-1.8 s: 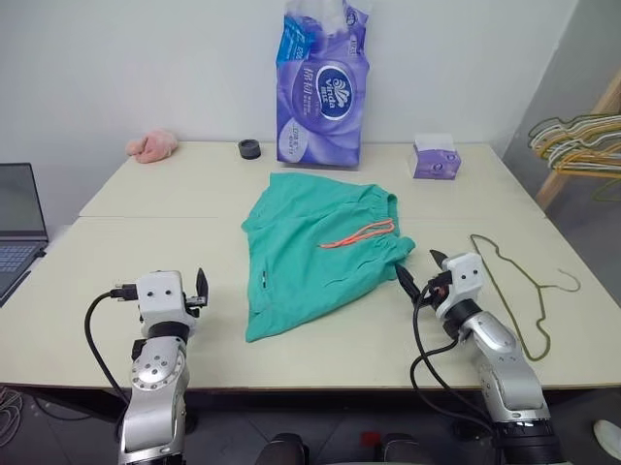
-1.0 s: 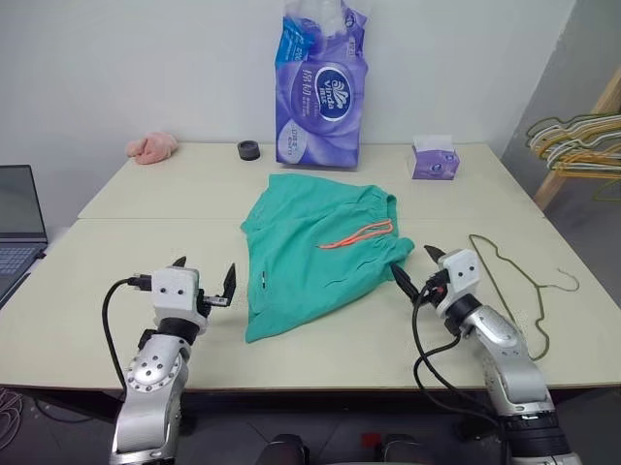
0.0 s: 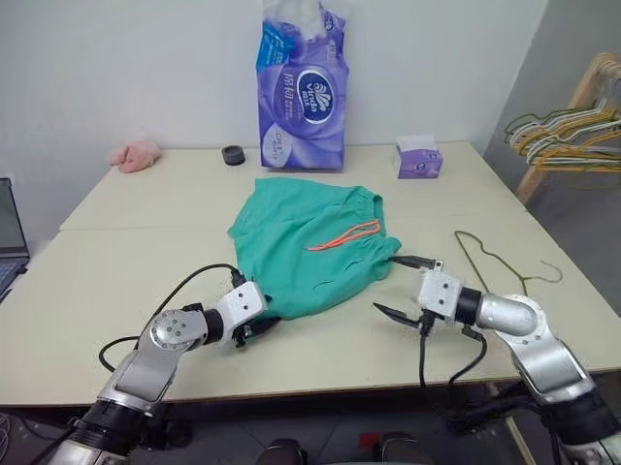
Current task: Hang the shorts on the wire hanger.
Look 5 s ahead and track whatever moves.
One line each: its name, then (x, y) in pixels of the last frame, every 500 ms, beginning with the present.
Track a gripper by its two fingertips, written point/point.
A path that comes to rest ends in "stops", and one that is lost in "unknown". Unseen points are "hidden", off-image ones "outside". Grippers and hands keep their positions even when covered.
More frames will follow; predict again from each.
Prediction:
green shorts with orange drawstring: (304, 250) (298, 246) (296, 253) (306, 294) (312, 319) (315, 325) (313, 325) (310, 327) (311, 327) (308, 329) (306, 329)
olive green wire hanger: (507, 288) (499, 284) (493, 281) (494, 281) (495, 281) (500, 283) (498, 283) (491, 283) (493, 281) (411, 263) (345, 253)
left gripper: (273, 297)/(282, 318) (264, 291)/(270, 301) (259, 303)/(262, 307) (256, 380)/(259, 384) (268, 397)/(265, 430) (295, 329)/(298, 378) (313, 275)/(323, 322) (313, 280)/(321, 327) (298, 260)/(313, 300) (281, 257)/(299, 289) (278, 275)/(293, 304)
right gripper: (373, 303)/(388, 259) (366, 273)/(372, 254) (365, 266)/(367, 263) (384, 323)/(386, 319) (412, 359)/(399, 329) (451, 321)/(440, 292) (488, 289)/(491, 278) (495, 288)/(497, 283) (492, 286)/(494, 282) (423, 258)/(425, 254) (364, 237)/(365, 233)

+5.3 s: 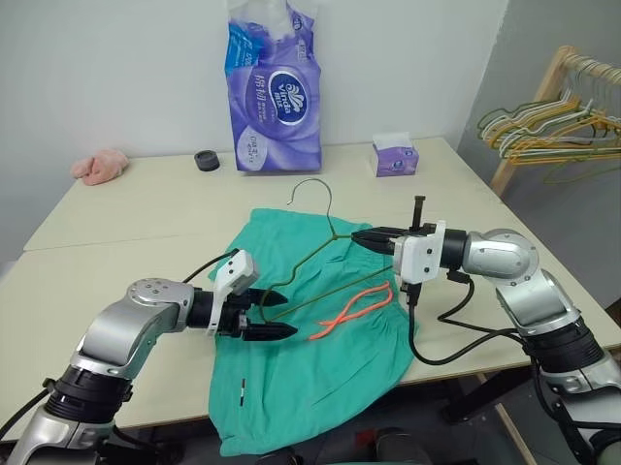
olive green wire hanger: (339, 256) (335, 256) (335, 257) (344, 269) (355, 275) (363, 278) (395, 265) (453, 285) (455, 297) (434, 283) (390, 266)
left gripper: (288, 300)/(298, 330) (298, 310)/(300, 316) (296, 307)/(298, 312) (291, 303)/(293, 308) (300, 303)/(301, 309) (299, 294)/(302, 302) (284, 259)/(292, 275) (259, 277)/(265, 291) (257, 270)/(264, 286) (254, 266)/(262, 282) (254, 265)/(263, 280)
right gripper: (350, 237)/(351, 233) (345, 236)/(346, 232) (352, 272)/(351, 249) (396, 288)/(398, 244) (396, 294)/(395, 265) (403, 291)/(404, 287) (427, 304)/(429, 299) (458, 348)/(460, 344) (459, 362)/(461, 358) (439, 341)/(441, 337) (404, 318)/(406, 314)

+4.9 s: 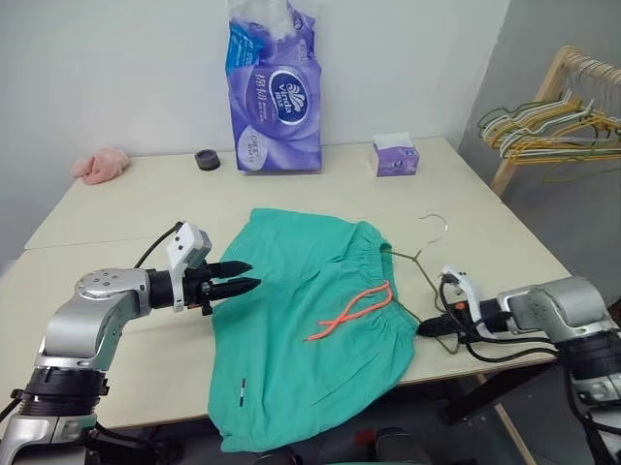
green shorts with orange drawstring: (307, 328) (301, 327) (297, 325) (291, 326) (287, 327) (288, 327) (288, 327) (286, 326) (286, 326) (287, 324) (301, 321)
olive green wire hanger: (404, 274) (373, 263) (351, 260) (337, 261) (331, 265) (326, 272) (332, 267) (325, 223) (327, 223) (329, 225) (330, 229)
left gripper: (253, 266)/(262, 281) (256, 245)/(266, 271) (258, 220)/(270, 260) (276, 243)/(283, 285) (277, 255)/(291, 284) (288, 280)/(291, 284) (289, 275)/(291, 278) (286, 247)/(288, 250) (287, 248)/(289, 251) (288, 250)/(290, 252) (287, 253)/(289, 257)
right gripper: (415, 332)/(417, 328) (397, 306)/(399, 302) (389, 292)/(391, 288) (376, 286)/(378, 282) (372, 285)/(373, 281) (368, 293)/(368, 280) (436, 299)/(441, 259) (385, 323)/(407, 290) (376, 327)/(399, 300) (366, 323)/(387, 305) (386, 295)/(389, 292)

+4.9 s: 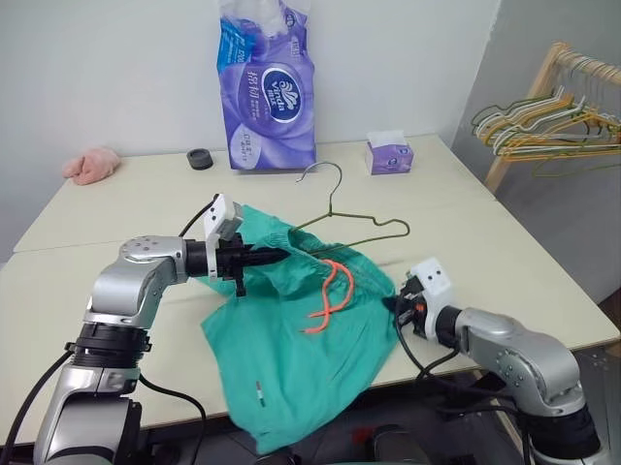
green shorts with orange drawstring: (294, 322) (327, 321) (330, 323) (331, 324) (333, 325) (335, 322) (338, 323) (337, 323) (333, 324) (338, 324) (339, 327)
olive green wire hanger: (331, 228) (328, 233) (327, 240) (328, 250) (326, 262) (328, 264) (331, 266) (335, 270) (338, 274) (343, 278) (346, 282)
left gripper: (289, 252)/(291, 255) (280, 260)/(282, 264) (280, 271)/(282, 274) (279, 282)/(281, 284) (278, 286)/(280, 289) (283, 287)/(285, 290) (289, 289)/(291, 292) (292, 292)/(293, 295) (294, 292)/(296, 295) (284, 273)/(293, 290) (275, 275)/(286, 298)
right gripper: (381, 301)/(384, 298) (405, 272)/(408, 268) (409, 274)/(412, 270) (413, 277)/(416, 273) (412, 280)/(415, 276) (396, 272)/(399, 264) (391, 290)/(396, 264) (388, 294)/(393, 260) (381, 288)/(383, 263) (387, 294)/(389, 284) (388, 299)/(391, 295)

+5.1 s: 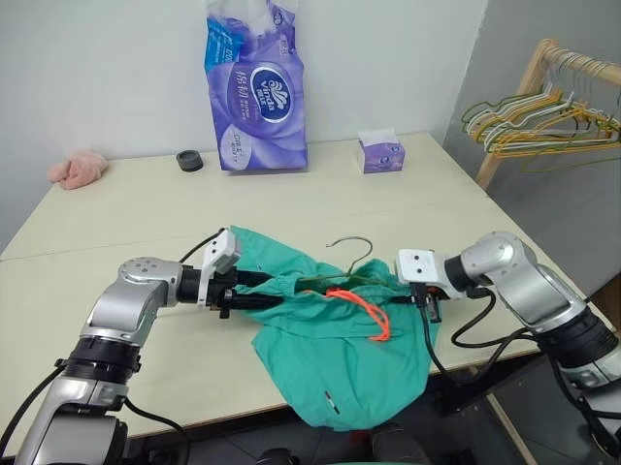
green shorts with orange drawstring: (339, 327) (347, 326) (347, 325) (356, 331) (357, 329) (401, 321) (457, 313) (526, 285) (561, 278) (596, 271) (597, 272)
olive green wire hanger: (346, 283) (360, 278) (359, 278) (371, 284) (369, 274) (441, 271) (534, 273) hidden hidden hidden hidden
left gripper: (274, 277)/(284, 300) (270, 277)/(279, 310) (275, 276)/(288, 298) (277, 293)/(279, 296) (264, 272)/(287, 293) (325, 256)/(337, 281) (402, 252)/(405, 279) (472, 239)/(472, 273) (518, 218)/(519, 257) (565, 198)/(566, 240) (576, 192)/(575, 234)
right gripper: (388, 300)/(391, 296) (400, 297)/(403, 294) (398, 299)/(401, 296) (412, 311)/(415, 307) (408, 307)/(411, 304) (462, 315)/(465, 312) (530, 328)/(533, 324) outside outside outside outside

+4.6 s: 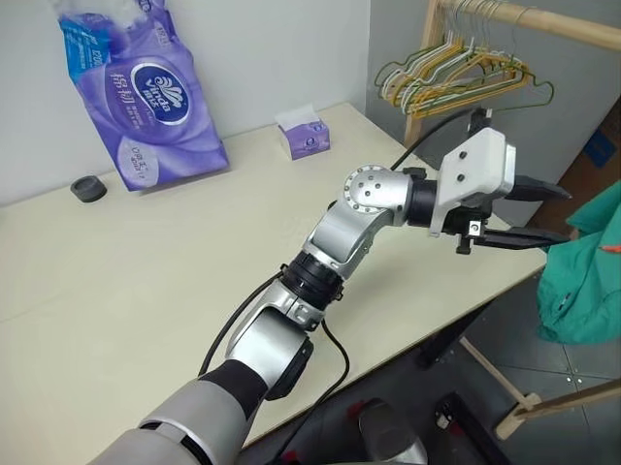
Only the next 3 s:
green shorts with orange drawstring: (597, 271) (597, 272) (598, 273) (601, 283) (593, 294) (584, 305) (595, 372)
left gripper: (572, 197)/(572, 238) (576, 191)/(576, 233) (580, 186)/(581, 229) (515, 184)/(523, 219) (404, 182)/(425, 206) (294, 180)/(327, 192) (191, 248)/(219, 248)
right gripper: outside outside outside outside outside (469, 171)/(525, 150) (365, 226)/(401, 207)

